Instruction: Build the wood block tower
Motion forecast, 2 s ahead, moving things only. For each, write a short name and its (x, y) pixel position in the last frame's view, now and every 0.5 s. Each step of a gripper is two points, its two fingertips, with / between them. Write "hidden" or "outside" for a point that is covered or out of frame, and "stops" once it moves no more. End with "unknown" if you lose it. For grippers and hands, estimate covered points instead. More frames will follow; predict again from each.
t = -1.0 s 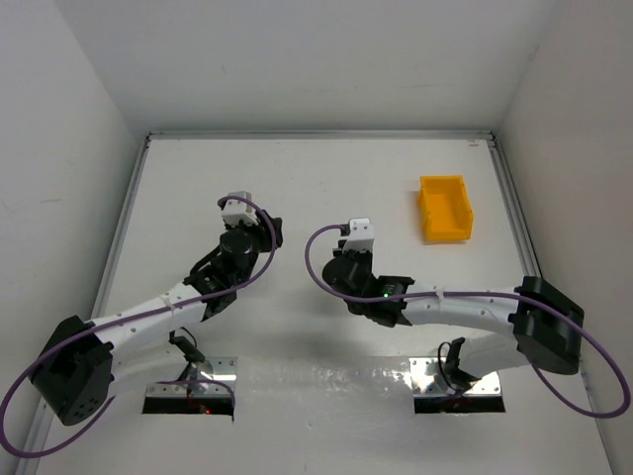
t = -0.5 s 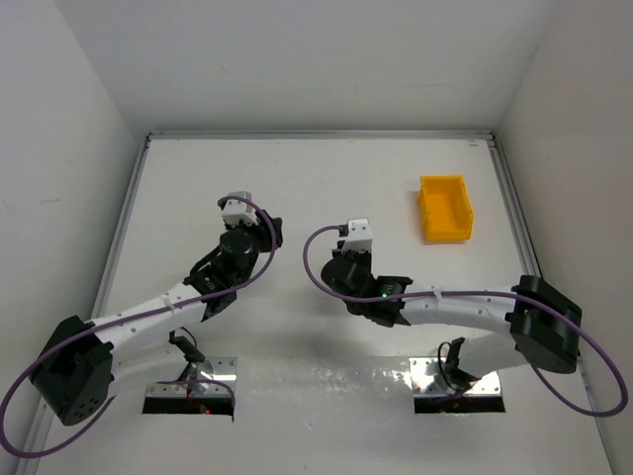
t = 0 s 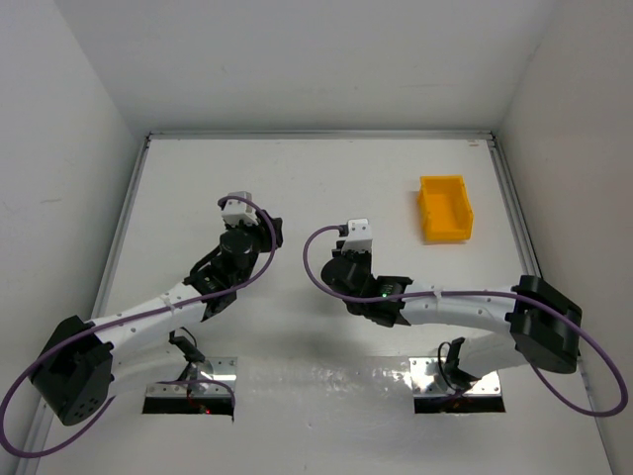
robot's left gripper: (263, 218)/(277, 217) (264, 218)/(277, 217) (264, 218)/(277, 217) (257, 216)/(270, 214) (241, 221)/(257, 218)
robot's right gripper: (345, 250)/(349, 250) (344, 250)/(350, 250) (338, 247)/(357, 245) (370, 233)/(370, 233) (397, 274)/(425, 272)

